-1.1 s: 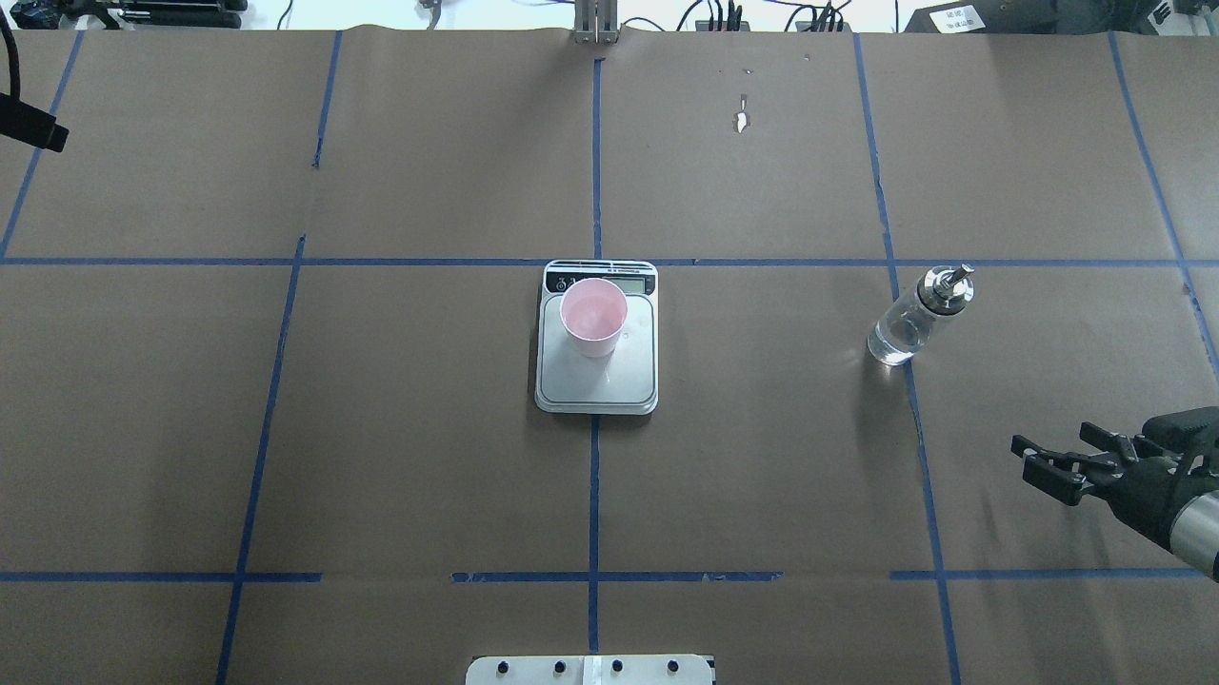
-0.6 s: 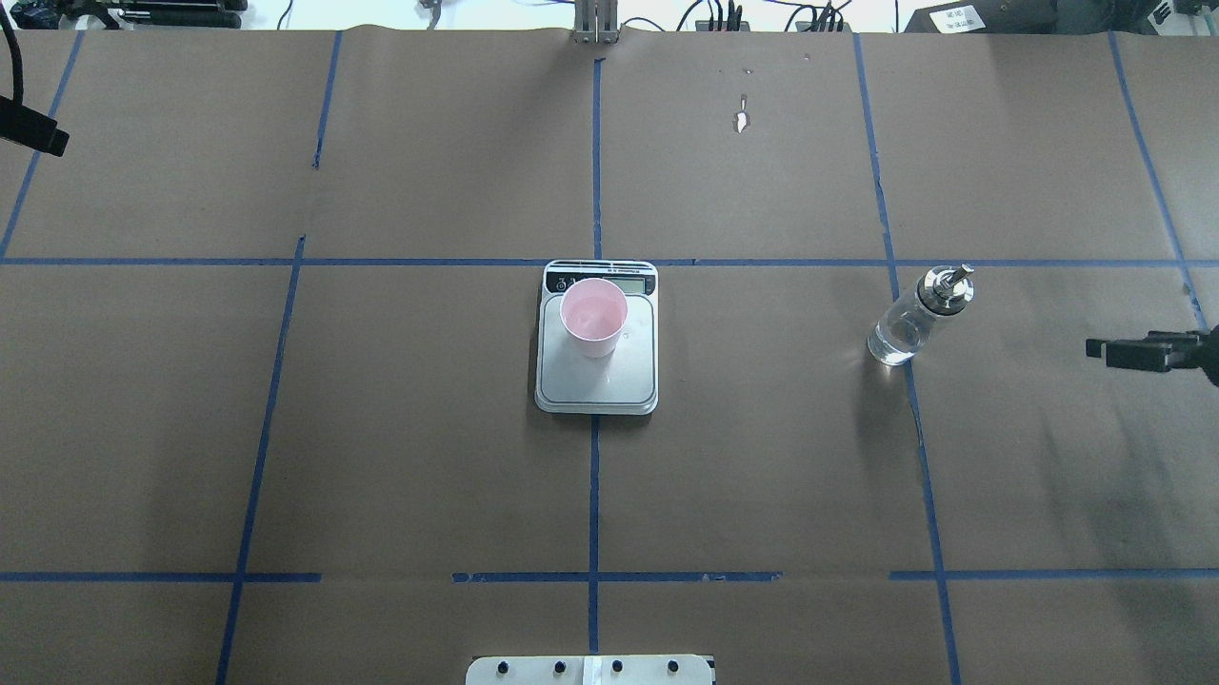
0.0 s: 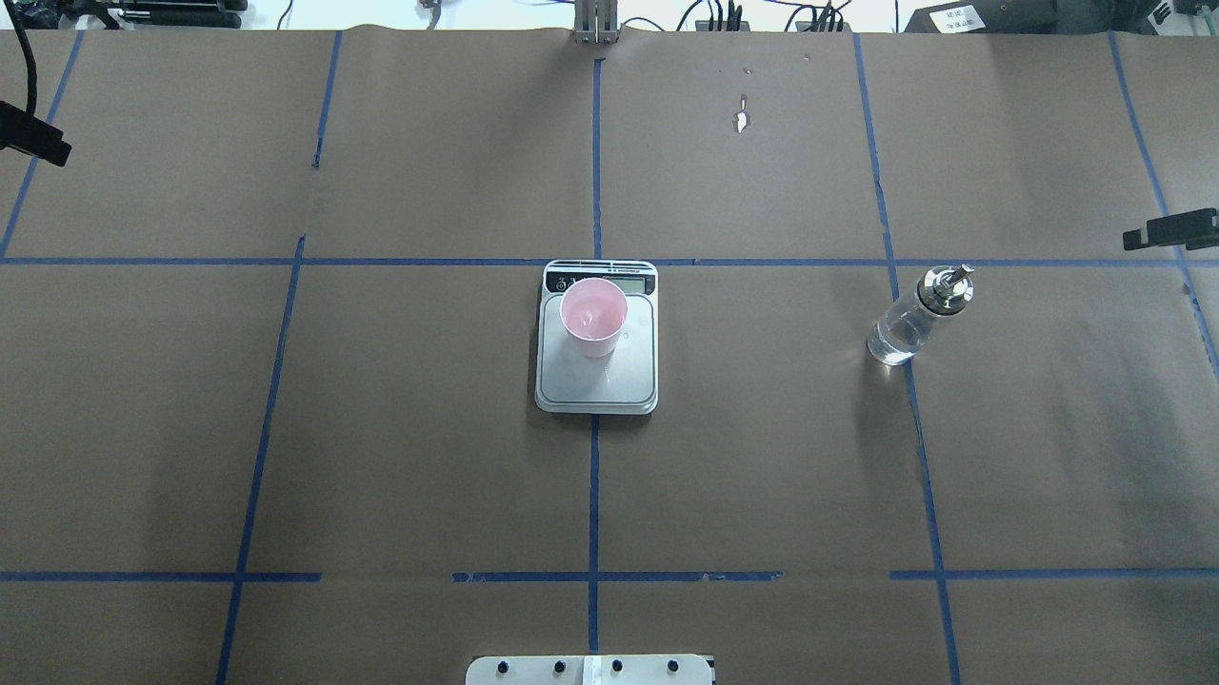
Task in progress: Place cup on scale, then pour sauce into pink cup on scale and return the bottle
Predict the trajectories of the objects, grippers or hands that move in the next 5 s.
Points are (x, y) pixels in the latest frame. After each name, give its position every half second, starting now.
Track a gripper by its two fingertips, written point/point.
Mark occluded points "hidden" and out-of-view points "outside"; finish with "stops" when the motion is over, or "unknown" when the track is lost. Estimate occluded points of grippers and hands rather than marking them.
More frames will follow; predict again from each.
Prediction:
robot's left gripper: outside/(56, 164) outside outside outside outside outside outside outside outside stops
robot's right gripper: (1148, 214)/(1207, 209) outside outside outside outside outside outside outside outside stops

